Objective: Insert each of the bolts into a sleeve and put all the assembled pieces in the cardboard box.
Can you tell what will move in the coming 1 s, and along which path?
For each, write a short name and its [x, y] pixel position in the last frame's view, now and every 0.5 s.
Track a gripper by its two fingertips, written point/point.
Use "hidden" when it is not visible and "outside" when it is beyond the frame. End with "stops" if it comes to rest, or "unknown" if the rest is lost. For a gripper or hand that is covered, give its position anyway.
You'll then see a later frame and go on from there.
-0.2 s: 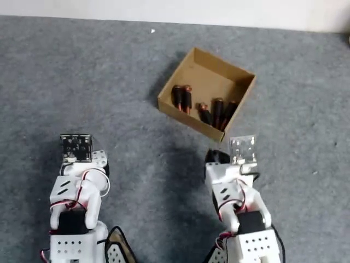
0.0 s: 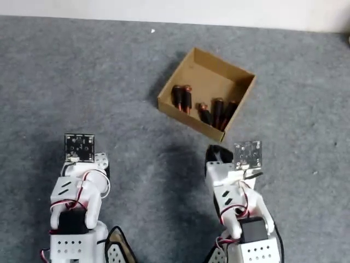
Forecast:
left gripper: [92, 157]/[95, 157] [96, 178]/[100, 178] [96, 179]/[100, 179]
right gripper: [214, 146]/[211, 146] [229, 181]/[225, 182] [229, 182]/[225, 184]

